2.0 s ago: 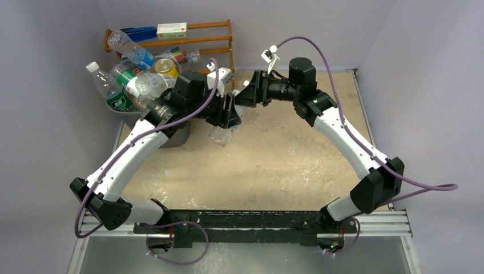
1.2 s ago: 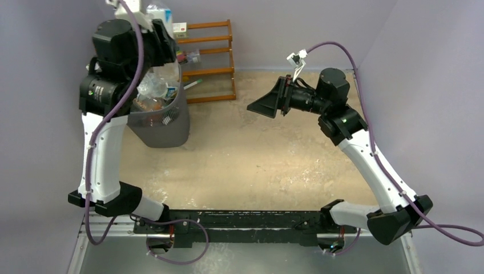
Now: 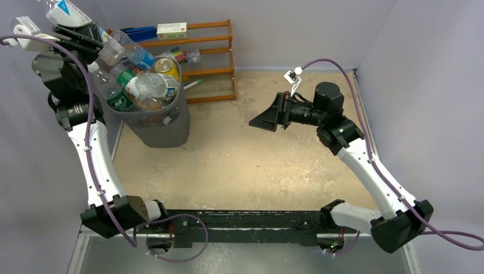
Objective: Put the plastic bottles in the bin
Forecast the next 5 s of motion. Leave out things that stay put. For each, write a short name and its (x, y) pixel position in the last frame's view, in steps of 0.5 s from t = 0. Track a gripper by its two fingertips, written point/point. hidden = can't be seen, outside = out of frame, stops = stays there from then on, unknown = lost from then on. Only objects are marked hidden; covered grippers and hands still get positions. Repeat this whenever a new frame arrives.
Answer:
clear bottle with white and blue label: (83, 28) (104, 38) (115, 44) (120, 49) (123, 52) (125, 56) (128, 59) (131, 63) stops
robot's left gripper: (86, 32)/(94, 23) (113, 43)/(120, 35) (120, 51)/(128, 43) (121, 57)/(132, 46) (121, 61)/(133, 49) (110, 55)/(124, 41) (107, 63)/(121, 47) (97, 62)/(114, 44) (95, 60)/(114, 43) (80, 89)/(103, 69) (62, 128)/(79, 105)
robot's right gripper: (250, 122)/(258, 118) (249, 121)/(257, 117) (249, 122)/(257, 119) (249, 122)/(257, 119) (249, 122)/(257, 118) (249, 124)/(257, 121) (249, 125)/(257, 121) (249, 125)/(257, 122) (249, 125)/(258, 122) (238, 101)/(247, 99) (237, 108)/(246, 106)

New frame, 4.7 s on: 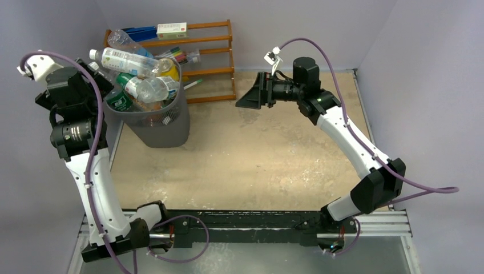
clear bottle with white and blue label: (131, 63) (131, 63) (131, 63) (131, 63) (139, 62) (153, 60) (177, 58) (200, 56) (216, 57) stops
gray mesh bin full of bottles: (151, 105) (151, 105) (151, 105) (151, 105) (158, 104) (171, 102) (192, 100) (213, 99) (228, 99) stops
robot's left gripper: (74, 101)/(97, 80) (67, 138)/(82, 115) (87, 129)/(100, 110) (99, 123)/(108, 107) (108, 120)/(116, 105) (132, 114)/(142, 101) (151, 110)/(162, 100) (171, 107)/(184, 99) (182, 106)/(197, 100) (169, 115)/(186, 107) (152, 139)/(172, 129)
robot's right gripper: (236, 103)/(246, 101) (237, 110)/(247, 108) (238, 115)/(248, 113) (238, 119)/(249, 117) (239, 120)/(249, 118) (239, 121)/(249, 119) (244, 117)/(255, 115) (274, 106)/(289, 108) (291, 110)/(307, 115) (303, 116)/(322, 121) (319, 123)/(341, 129)

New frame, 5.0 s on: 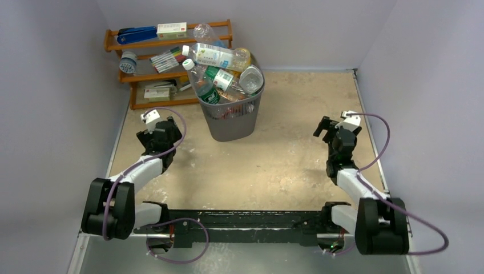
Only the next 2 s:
robot's right gripper: (320, 122)/(342, 128) (324, 115)/(345, 121) (325, 118)/(347, 122) (326, 112)/(348, 116) (326, 112)/(348, 116)

